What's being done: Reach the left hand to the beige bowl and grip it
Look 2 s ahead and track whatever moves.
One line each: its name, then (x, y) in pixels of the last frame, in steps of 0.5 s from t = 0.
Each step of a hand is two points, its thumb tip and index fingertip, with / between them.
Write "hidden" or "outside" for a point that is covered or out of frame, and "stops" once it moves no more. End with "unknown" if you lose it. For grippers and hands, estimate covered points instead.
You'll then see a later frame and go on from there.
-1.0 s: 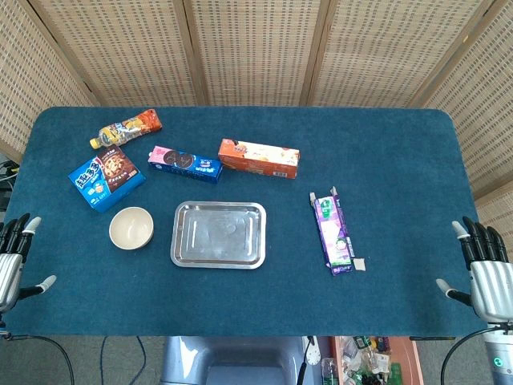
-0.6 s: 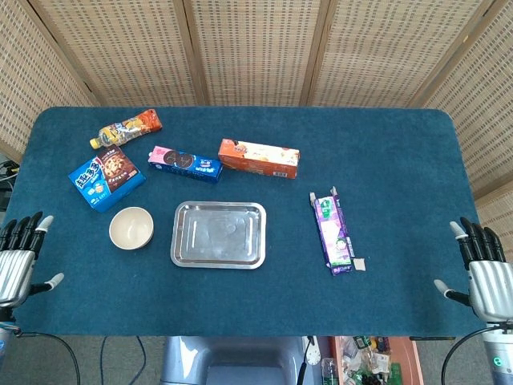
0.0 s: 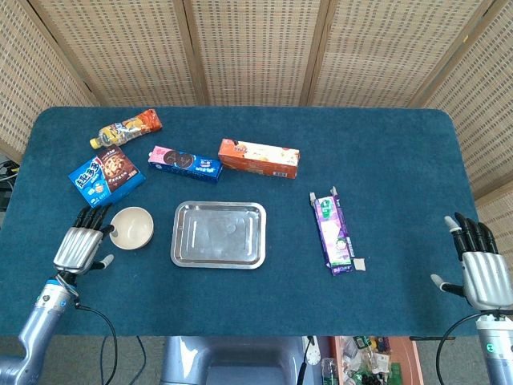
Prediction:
beige bowl: (131, 228) (132, 227) (131, 217) (191, 218) (221, 225)
left robot hand: (112, 257)/(116, 235) (119, 248)/(122, 238) (121, 240)/(123, 231) (176, 241)/(182, 230) (206, 248)/(214, 233)
right robot hand: (432, 276)/(446, 217) (435, 272)/(450, 214) (435, 271)/(450, 213) (438, 270)/(455, 212) (442, 268)/(460, 211)

